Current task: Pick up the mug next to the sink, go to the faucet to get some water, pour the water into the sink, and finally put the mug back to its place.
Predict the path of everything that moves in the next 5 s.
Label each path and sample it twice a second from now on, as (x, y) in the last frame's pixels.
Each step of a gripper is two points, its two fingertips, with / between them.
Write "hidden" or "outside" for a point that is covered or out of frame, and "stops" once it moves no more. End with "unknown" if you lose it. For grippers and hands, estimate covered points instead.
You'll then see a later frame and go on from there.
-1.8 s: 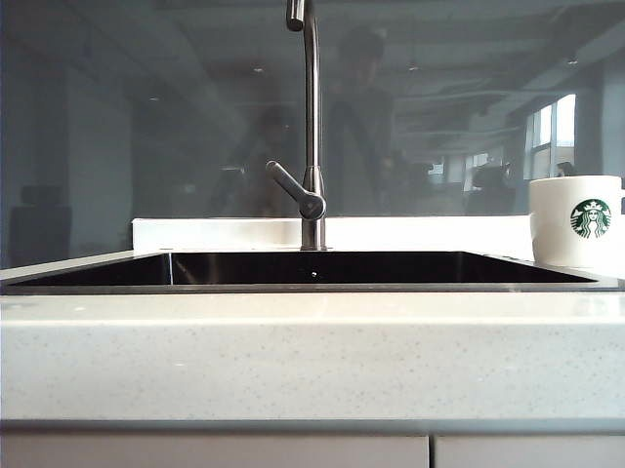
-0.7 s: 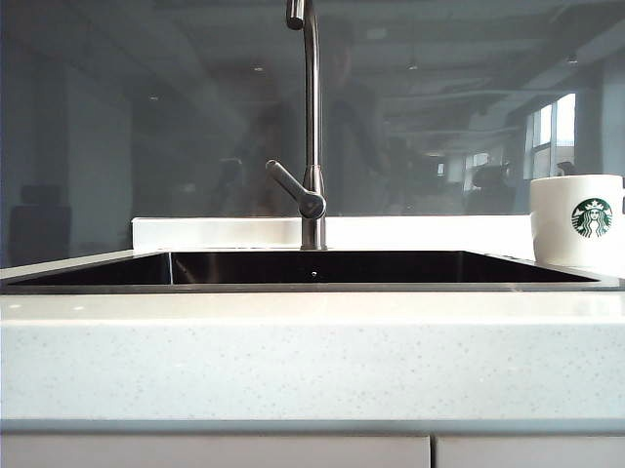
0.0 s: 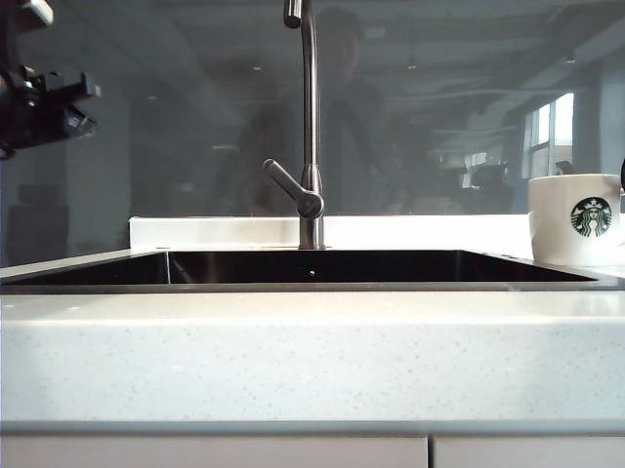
white Starbucks mug: (579, 220) (579, 220) (583, 219) (579, 202) (463, 124) (336, 91) (307, 74) (306, 63) stops
robot's left gripper: (95, 125)/(99, 125) (132, 142)/(135, 142) (150, 149)/(153, 149) (150, 149)/(153, 149) (195, 180)/(208, 175) (259, 168)/(268, 162) (277, 168)/(287, 162) (290, 168)/(297, 160) (291, 163)/(297, 155) (288, 161)/(293, 155) (286, 170)/(292, 165)
robot's right gripper: outside outside outside outside (490, 123)/(493, 123) (367, 88)/(371, 89) (345, 83)/(348, 83) (346, 75)/(349, 75) stops

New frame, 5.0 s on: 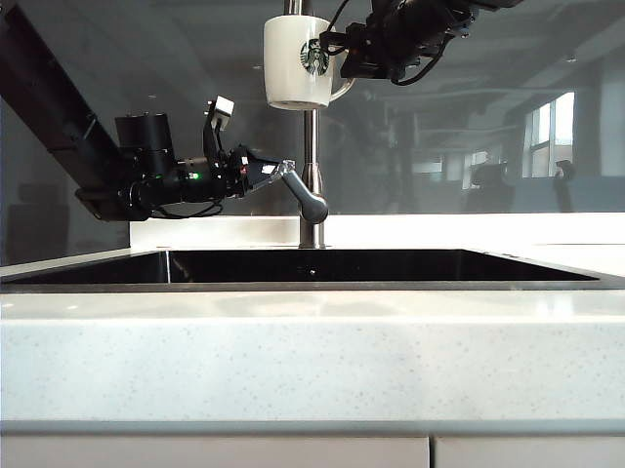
white Starbucks mug: (304, 61) (304, 64) (304, 64) (326, 72) (359, 88) (385, 104) (393, 109) (401, 107) (412, 97) (411, 86) (404, 72)
robot's left gripper: (286, 170)/(292, 165) (279, 173)/(289, 170) (258, 171)/(269, 167) (243, 156)/(249, 150) (229, 144)/(229, 143) stops
robot's right gripper: (344, 73)/(348, 73) (344, 74)/(348, 74) (345, 74)/(348, 74) (354, 88)/(357, 88) (396, 75)/(399, 74) (411, 83)/(413, 81) (397, 73)/(398, 69) (392, 60)/(392, 56) (393, 50)/(392, 46) (388, 33)/(387, 29) (380, 26)/(379, 22)

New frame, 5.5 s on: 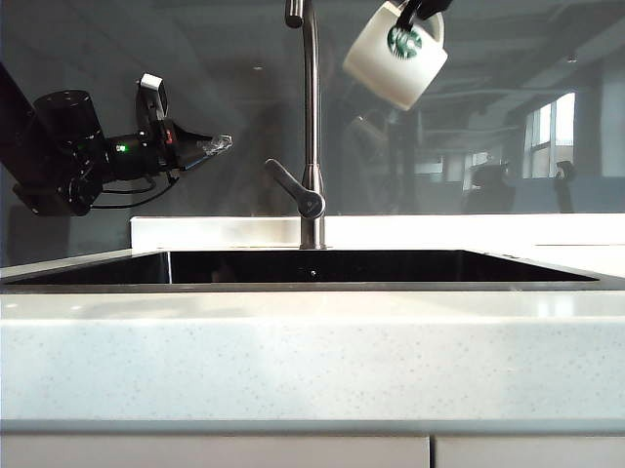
white Starbucks mug: (397, 55) (509, 81) (572, 127) (608, 183) (598, 206) (597, 209) (599, 213) (603, 218) (608, 219) stops
robot's right gripper: (426, 17)/(428, 14) (558, 57)/(562, 55) outside outside outside outside outside outside outside outside outside

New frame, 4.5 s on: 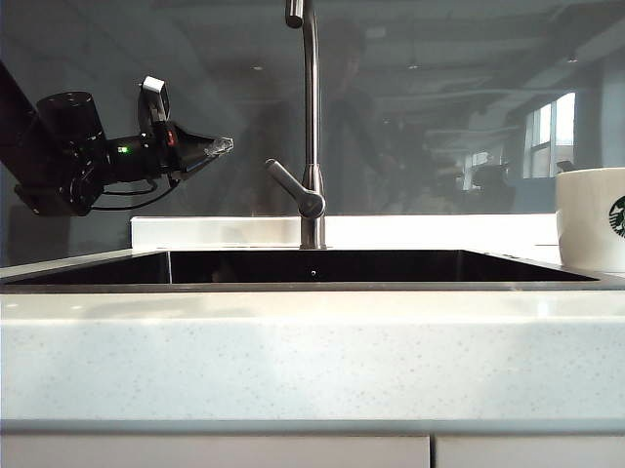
robot's left gripper: (232, 145)/(232, 144) (232, 145)/(232, 144) (232, 145)/(232, 144) (232, 145)/(232, 144) (232, 146)/(232, 144) (233, 146)/(233, 144) (233, 146)/(233, 144) (233, 146)/(233, 144) (232, 146)/(232, 144) (170, 96)/(172, 95) (103, 11)/(106, 10)

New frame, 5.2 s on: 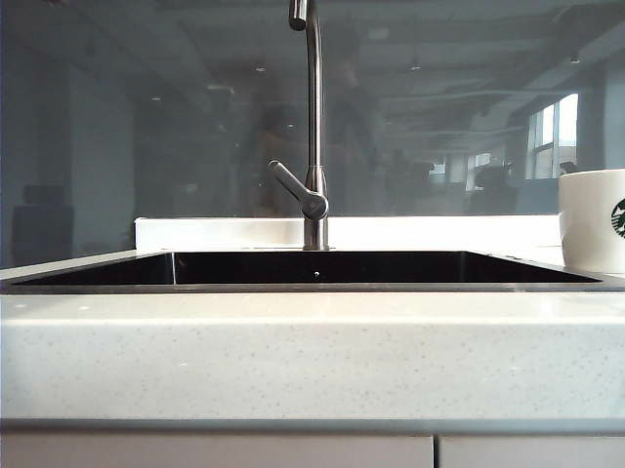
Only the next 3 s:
robot's left gripper: (69, 4)/(73, 4) outside outside outside outside stops

